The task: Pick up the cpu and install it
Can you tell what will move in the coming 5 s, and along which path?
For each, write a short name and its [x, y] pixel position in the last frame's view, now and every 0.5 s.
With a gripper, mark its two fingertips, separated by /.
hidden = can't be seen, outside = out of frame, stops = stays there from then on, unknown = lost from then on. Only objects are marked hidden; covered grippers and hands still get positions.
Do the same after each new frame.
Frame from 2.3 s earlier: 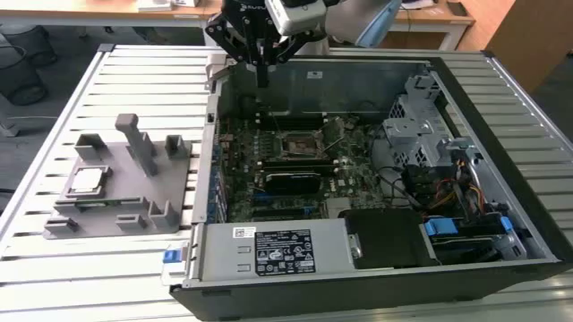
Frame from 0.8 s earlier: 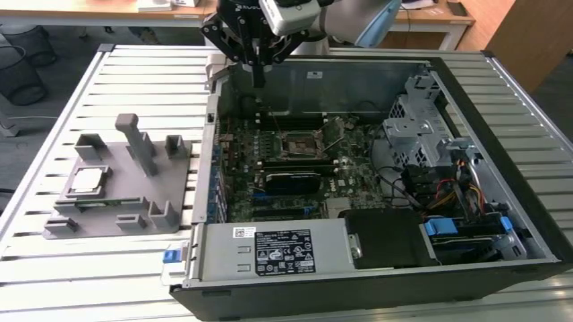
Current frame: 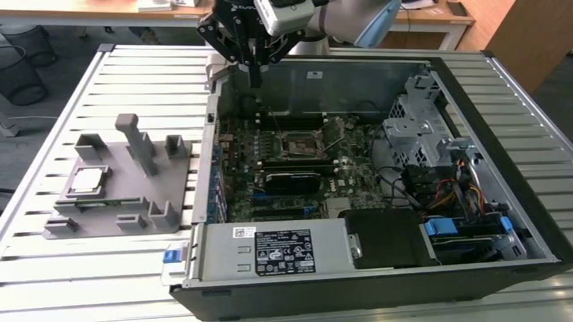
gripper: [257, 89]/[257, 89] [255, 89]/[255, 89] [252, 89]/[252, 89] [249, 90]/[249, 90] [246, 90]/[246, 90] [242, 90]/[241, 90] [238, 90]/[238, 90] [235, 90]/[235, 90] [232, 90]/[231, 90] [229, 90]/[228, 90] [225, 91]/[225, 91]

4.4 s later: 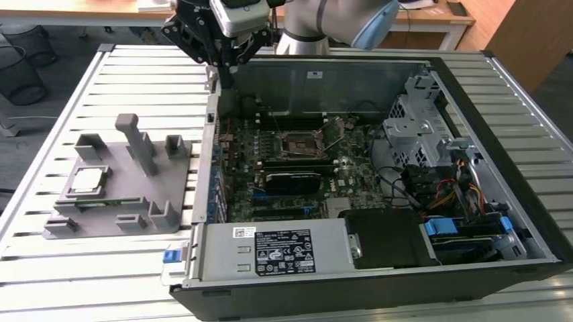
gripper: [229, 90]/[229, 90] [226, 90]/[225, 90] [223, 91]/[222, 91] [220, 91]/[220, 91] [218, 91]/[217, 91] [216, 91]/[215, 91] [214, 92]/[213, 92] [212, 92]/[211, 92] [209, 92]/[209, 92] [207, 92]/[206, 92] [204, 92]/[204, 92]

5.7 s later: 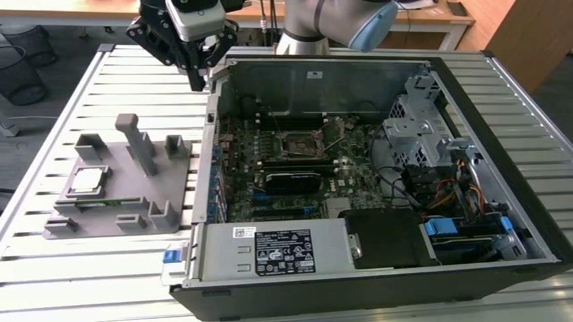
gripper: [202, 93]/[201, 93] [200, 93]/[199, 93] [198, 93]/[197, 93] [196, 93]/[195, 93] [193, 93]/[193, 93] [191, 94]/[191, 94] [189, 94]/[188, 94] [186, 94]/[186, 94] [184, 94]/[184, 94] [182, 94]/[181, 94] [179, 94]/[179, 94]

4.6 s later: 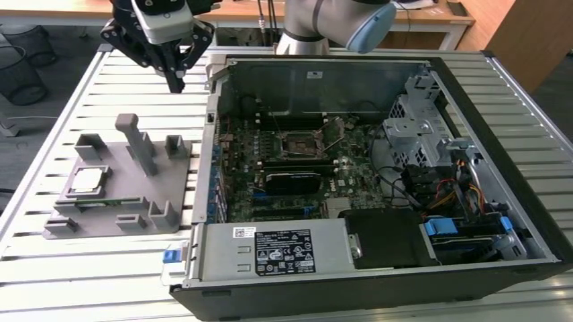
gripper: [181, 94]/[181, 94] [179, 95]/[179, 95] [176, 95]/[176, 95] [173, 95]/[173, 95] [170, 95]/[170, 95] [167, 95]/[167, 95] [164, 96]/[164, 96] [161, 96]/[161, 96] [158, 96]/[158, 96] [155, 97]/[155, 97] [152, 97]/[151, 97]

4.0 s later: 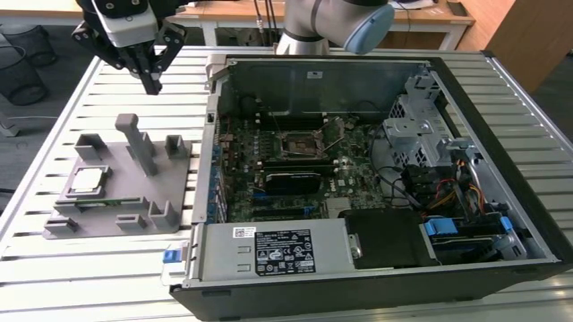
gripper: [158, 96]/[158, 96] [155, 97]/[155, 97] [152, 97]/[151, 97] [149, 97]/[149, 97] [147, 98]/[147, 98] [145, 98]/[145, 98] [143, 98]/[142, 98] [139, 98]/[139, 98] [136, 99]/[136, 99] [132, 99]/[132, 99] [128, 102]/[128, 102]

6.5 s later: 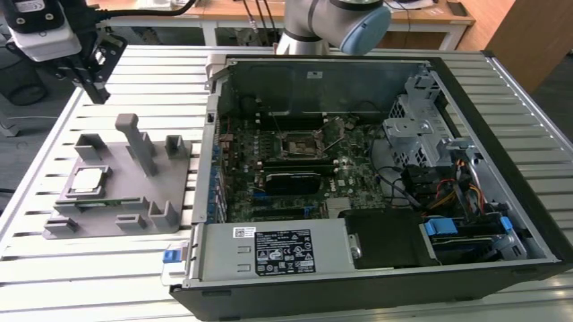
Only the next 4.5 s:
gripper: [106, 105]/[105, 105] [98, 106]/[98, 106] [91, 106]/[91, 106] [87, 107]/[86, 107] [81, 108]/[81, 108] [71, 108]/[71, 108] [63, 109]/[63, 109] [58, 109]/[58, 109] stops

